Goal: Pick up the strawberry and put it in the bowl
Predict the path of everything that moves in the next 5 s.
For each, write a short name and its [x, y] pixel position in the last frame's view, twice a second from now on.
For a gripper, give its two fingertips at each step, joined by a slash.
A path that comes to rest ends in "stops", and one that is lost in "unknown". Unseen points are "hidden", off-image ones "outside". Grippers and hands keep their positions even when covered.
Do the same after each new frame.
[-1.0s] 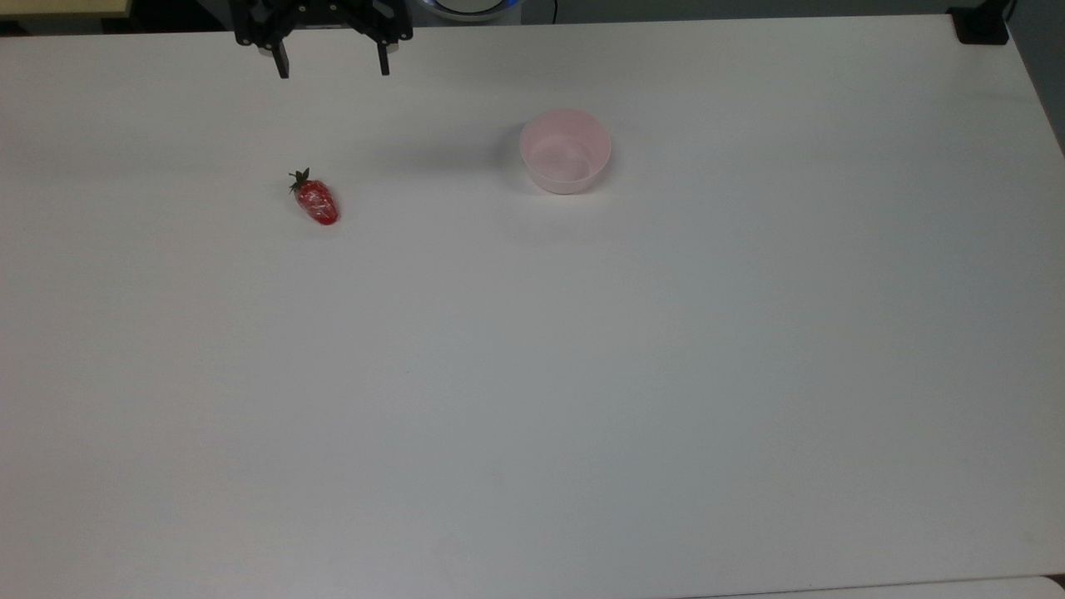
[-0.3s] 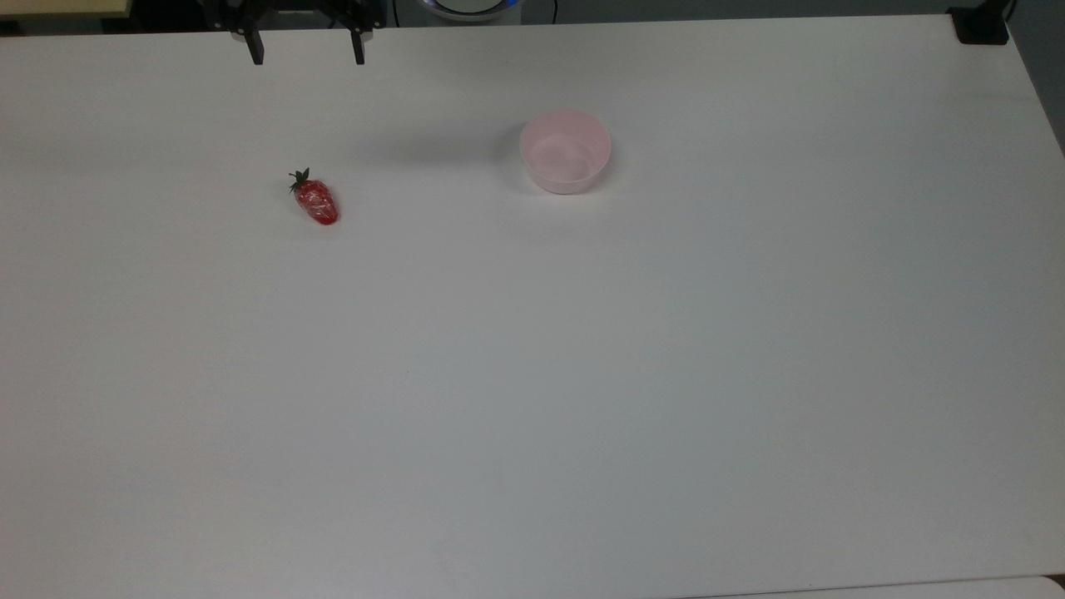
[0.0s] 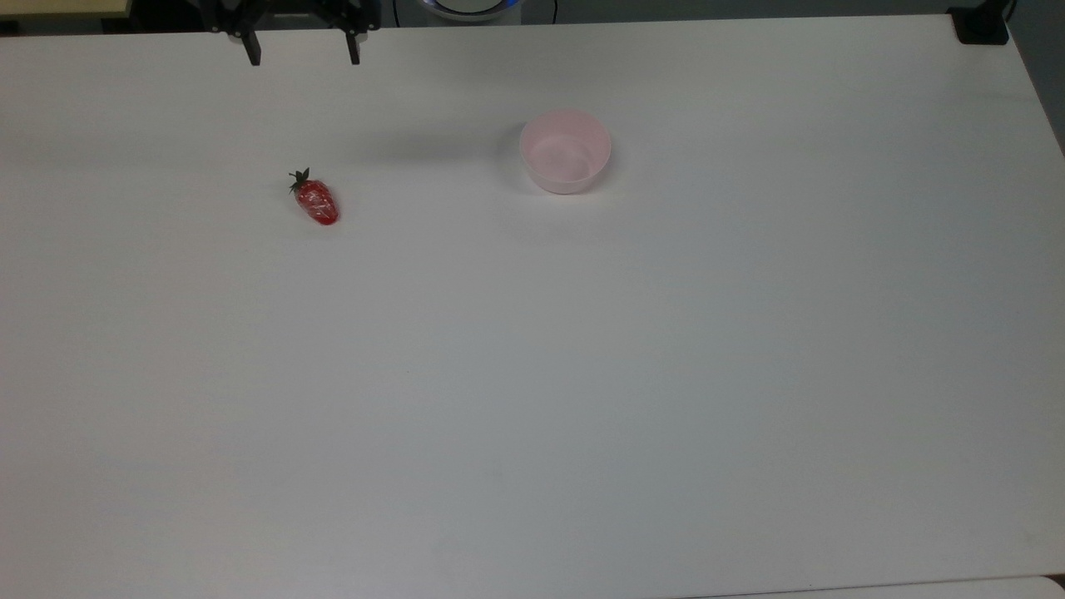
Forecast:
red strawberry: [316, 200] [316, 200] [316, 200] [316, 200] [316, 200] [313, 197] [300, 165] [407, 145] [544, 128] [572, 140] [564, 160]
gripper: [261, 60]/[350, 60] [186, 110]/[268, 99] [254, 181]/[316, 164] [277, 201]/[331, 184] [288, 211]/[338, 194] [304, 212]/[332, 202] [282, 187]/[314, 177] [382, 154]/[414, 144] [528, 135]/[557, 124] [550, 142]/[590, 126] [489, 121]/[563, 106]

